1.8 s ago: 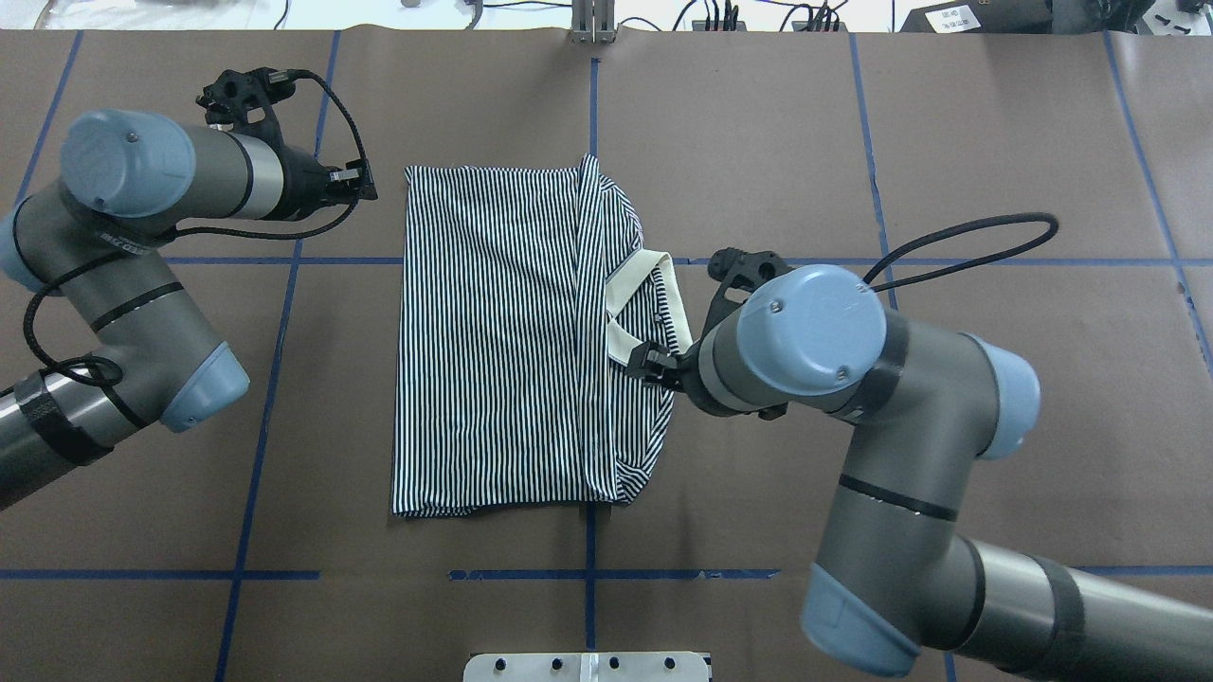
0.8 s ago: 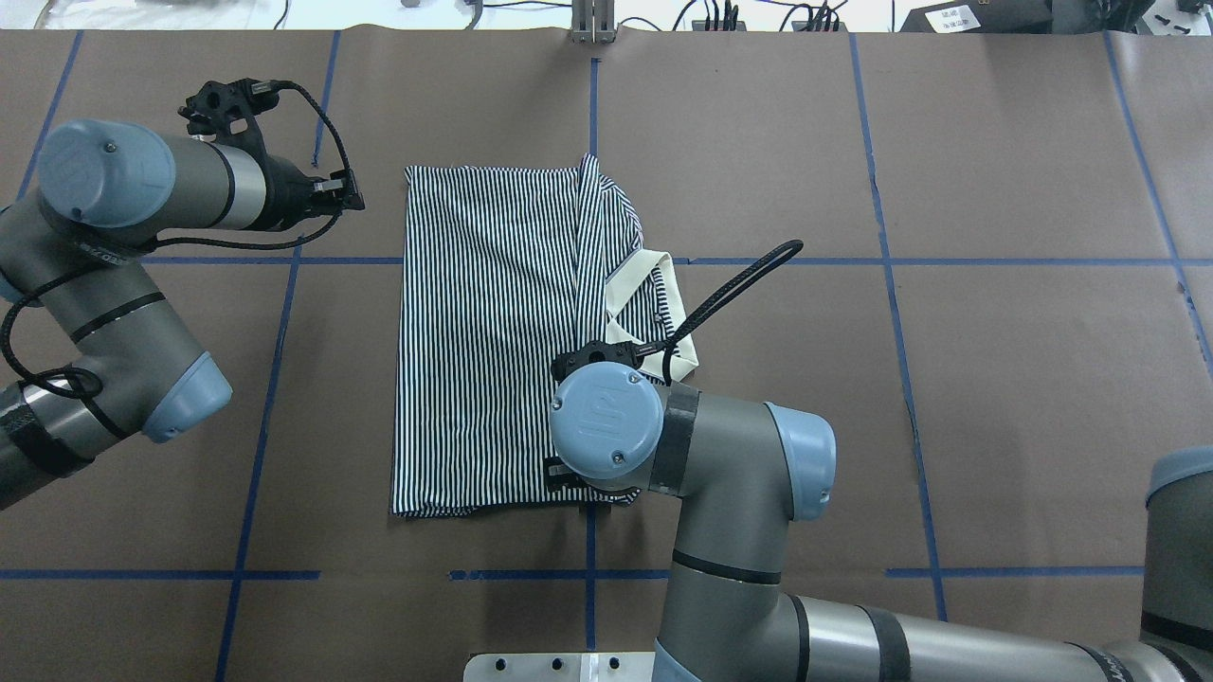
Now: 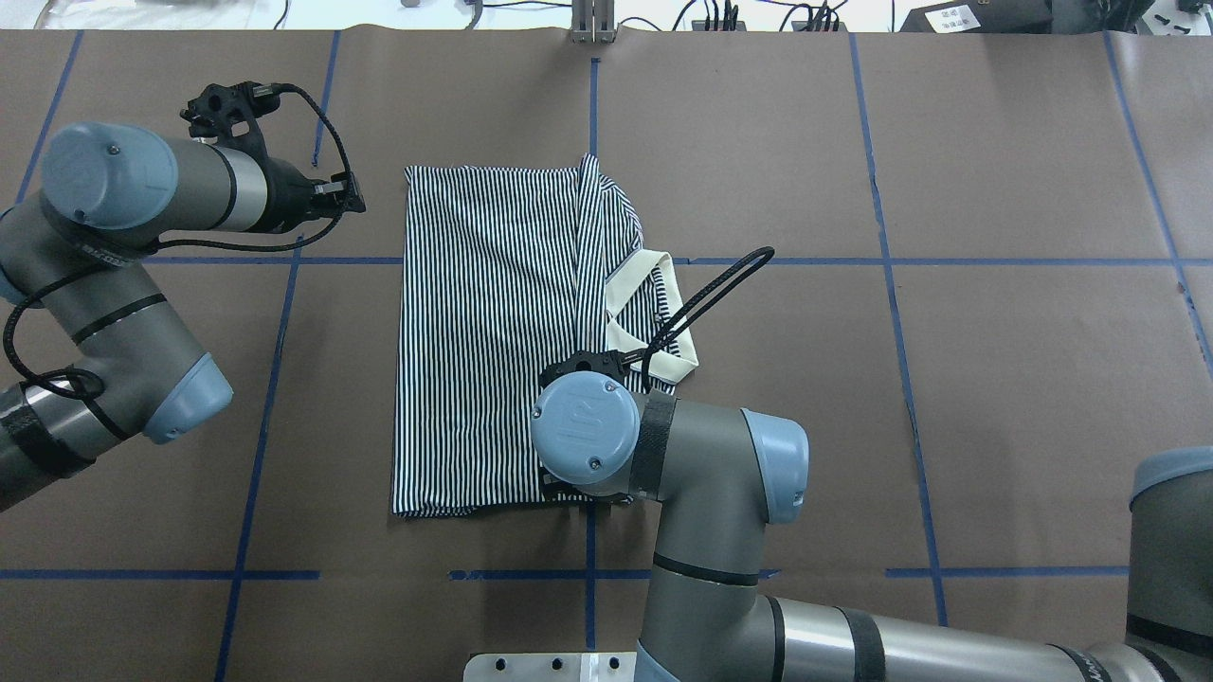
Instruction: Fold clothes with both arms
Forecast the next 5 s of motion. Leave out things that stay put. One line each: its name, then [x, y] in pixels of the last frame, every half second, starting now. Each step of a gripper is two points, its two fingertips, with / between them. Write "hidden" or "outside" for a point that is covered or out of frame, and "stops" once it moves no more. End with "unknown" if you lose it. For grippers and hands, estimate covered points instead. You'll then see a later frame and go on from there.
robot's right gripper: [577, 485]/[649, 468] [584, 491]/[654, 473] [617, 468]/[685, 447] [694, 452]/[761, 427] [650, 433]/[719, 409] [591, 415]/[659, 394] [586, 412]/[652, 391] [597, 400]/[663, 380] [619, 395]/[684, 375] [685, 393]/[749, 368] [637, 374]/[703, 352]

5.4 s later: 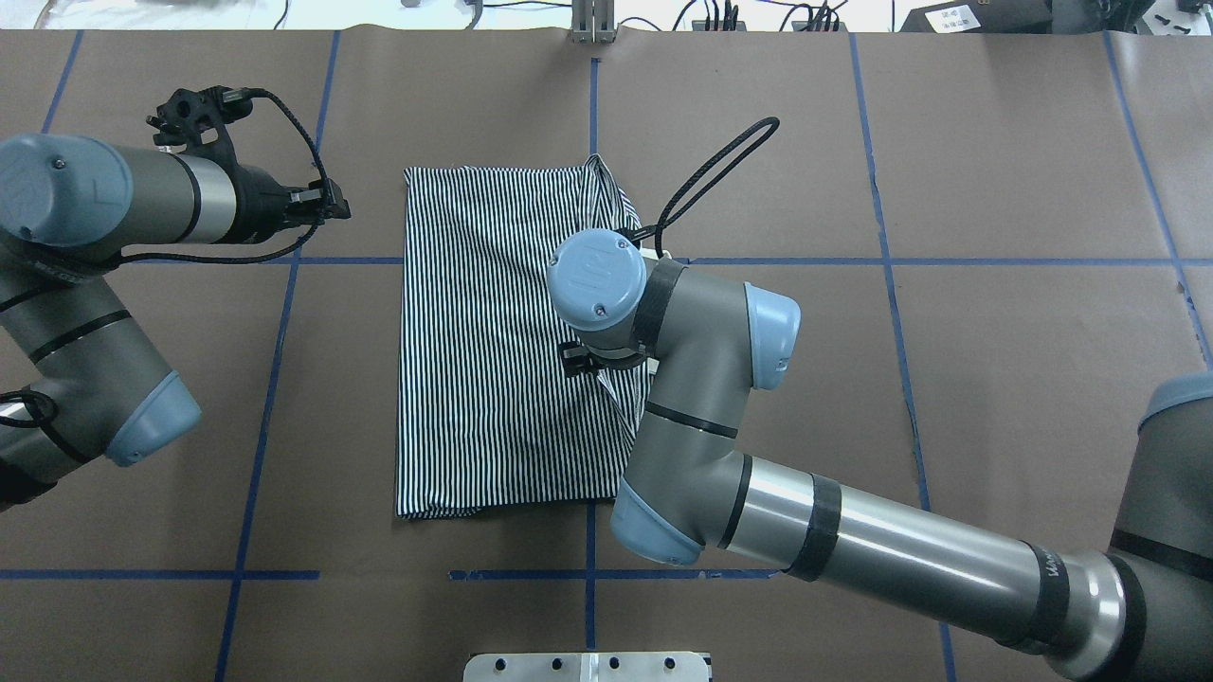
robot's right gripper: [596, 368]/[663, 349] [569, 384]/[631, 368] [568, 380]/[610, 369] [581, 372]/[593, 369] [590, 364]/[590, 364] [631, 365]/[631, 365] [638, 365]/[642, 364] [604, 360]/[665, 348] [601, 403]/[666, 422] [615, 429]/[651, 450] [621, 439]/[664, 464]

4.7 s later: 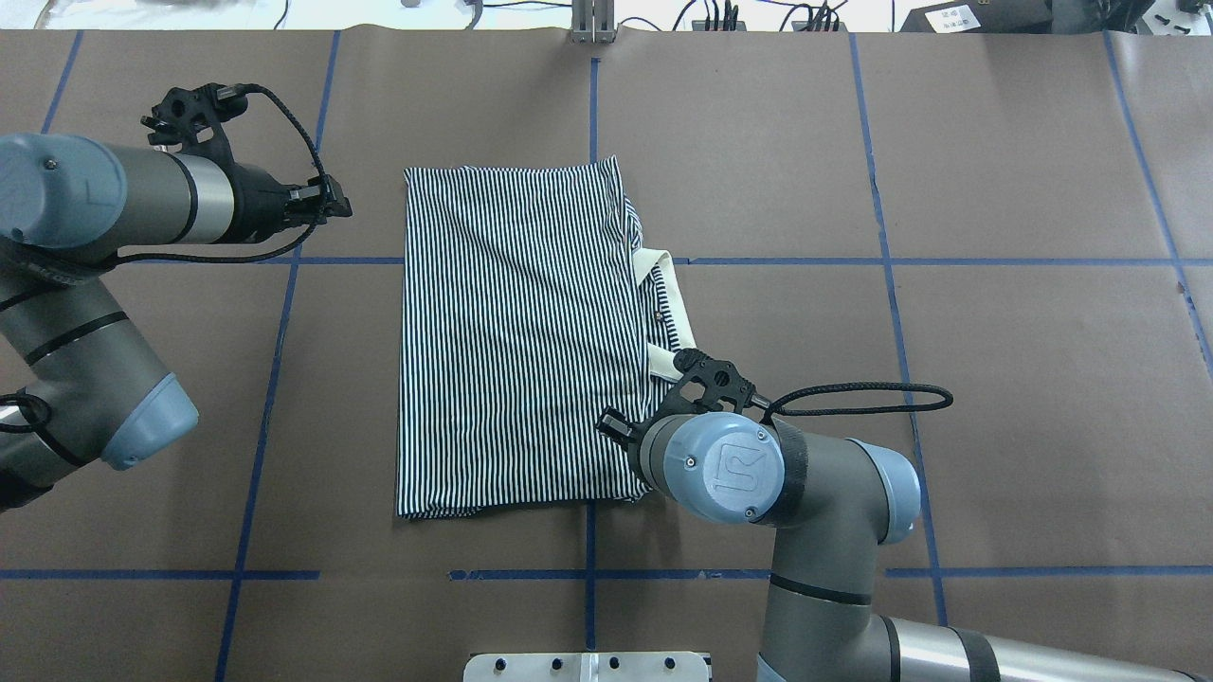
striped shirt with white collar: [527, 337] [527, 337] [527, 337] [527, 337] [527, 337] [530, 339] [540, 359] [548, 372] stops
robot's left gripper: [326, 215]/[350, 207] [326, 214]/[349, 207] [326, 214]/[350, 207] [325, 215]/[349, 207] [323, 216]/[347, 208] [325, 215]/[349, 207] [366, 276]/[392, 262] [409, 441]/[438, 422] [412, 534]/[443, 513] [405, 552]/[436, 532] [407, 563]/[434, 546]
robot's right gripper: [618, 434]/[654, 455] [621, 443]/[665, 469] [626, 456]/[656, 473] [625, 461]/[651, 475] [633, 468]/[639, 471] [635, 466]/[639, 468] [641, 486]/[644, 487] [650, 503]/[653, 504] stops

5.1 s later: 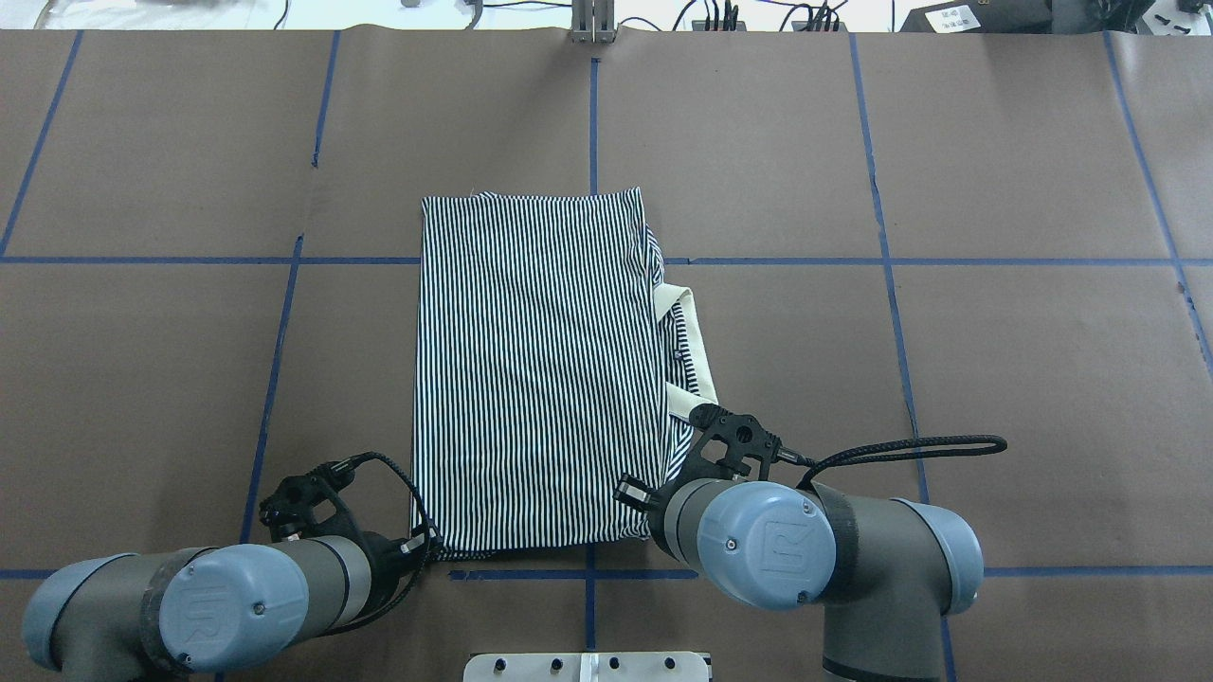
striped shirt with white collar: [550, 373] [550, 373] [550, 373] [552, 379] [561, 383] [563, 362] [563, 346] [563, 330] [559, 316] stops
robot's left gripper: [407, 564]/[433, 547] [406, 566]/[431, 550] [418, 560]/[424, 556] [435, 555]/[435, 554] [428, 542]/[428, 542] [423, 415]/[423, 415] [414, 344]/[414, 344] [419, 288]/[419, 287] [416, 217]/[417, 217] [401, 190]/[421, 181] [419, 190]/[422, 188]
robot's right gripper: [649, 504]/[653, 506] [650, 503]/[653, 505] [651, 503]/[655, 504] [653, 501]/[656, 503] [680, 519]/[684, 520] [671, 404]/[675, 407] [650, 318]/[653, 320] [635, 261]/[638, 263] [609, 196]/[630, 214] [616, 126]/[667, 170] [657, 147]/[713, 191]

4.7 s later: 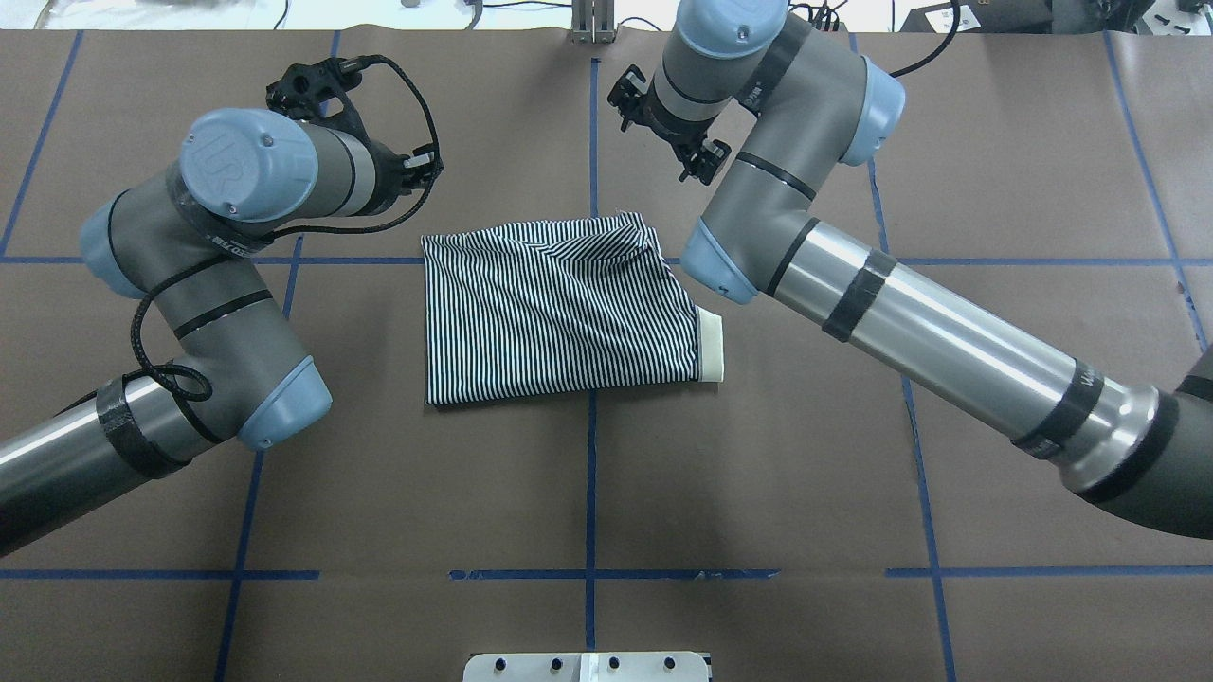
robot's left gripper: [407, 187]/[425, 179] [407, 190]/[407, 190] [214, 123]/[216, 123] outside outside outside outside outside outside outside outside
robot's right gripper: [628, 130]/[681, 175] [686, 147]/[743, 189] [891, 133]/[956, 159] [1128, 155]/[1198, 162] outside outside outside outside outside outside outside

